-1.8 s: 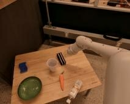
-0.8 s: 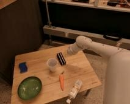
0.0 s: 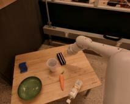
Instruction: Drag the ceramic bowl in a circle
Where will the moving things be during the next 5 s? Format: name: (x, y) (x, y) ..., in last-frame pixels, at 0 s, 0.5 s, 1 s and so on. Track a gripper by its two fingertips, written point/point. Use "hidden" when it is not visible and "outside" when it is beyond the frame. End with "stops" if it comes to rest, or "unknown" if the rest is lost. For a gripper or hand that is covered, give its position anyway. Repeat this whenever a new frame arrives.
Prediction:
robot's right gripper: (65, 56)/(62, 56) (62, 55)/(59, 55) (56, 55)/(53, 55) (50, 61)/(47, 62) (48, 62)/(46, 63) (39, 74)/(36, 75) (35, 81)/(33, 82) (40, 77)/(33, 80) (43, 76)/(32, 81) (43, 77)/(33, 82) (43, 78)/(33, 83)

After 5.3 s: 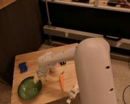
green ceramic bowl: (30, 88) (29, 89) (28, 89) (30, 88) (35, 86) (38, 87) (34, 98) (24, 103) (22, 96) (29, 86) (36, 84)
robot's right gripper: (43, 78)/(33, 84) (43, 80)/(34, 84) (39, 81)/(36, 83) (36, 81)/(33, 83) (41, 78)/(38, 79) (49, 78)/(46, 80) (45, 90)/(42, 92) (33, 96)/(30, 99) (30, 89)/(27, 92) (39, 78)/(36, 80) (47, 76)/(44, 78)

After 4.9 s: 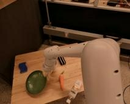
green ceramic bowl: (36, 82) (36, 92) (28, 101) (23, 94) (25, 87) (37, 84) (41, 87) (33, 96) (24, 91) (28, 82) (39, 81)
robot's right gripper: (46, 76)/(43, 77) (46, 84)/(43, 85) (39, 91)/(36, 94) (31, 87)/(28, 89) (35, 79)/(32, 81) (49, 76)/(46, 77) (53, 80)/(50, 82) (44, 88)/(41, 90) (35, 83)/(32, 85) (38, 75)/(35, 77) (49, 75)/(46, 76)

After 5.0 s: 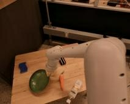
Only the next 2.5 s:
green ceramic bowl: (39, 81) (40, 92) (33, 100) (31, 95) (31, 86) (31, 81)
robot's right gripper: (49, 75)/(46, 76) (50, 85)/(47, 86) (44, 94)/(41, 96) (34, 89)/(31, 91) (35, 79)/(31, 80) (47, 75)/(44, 76)

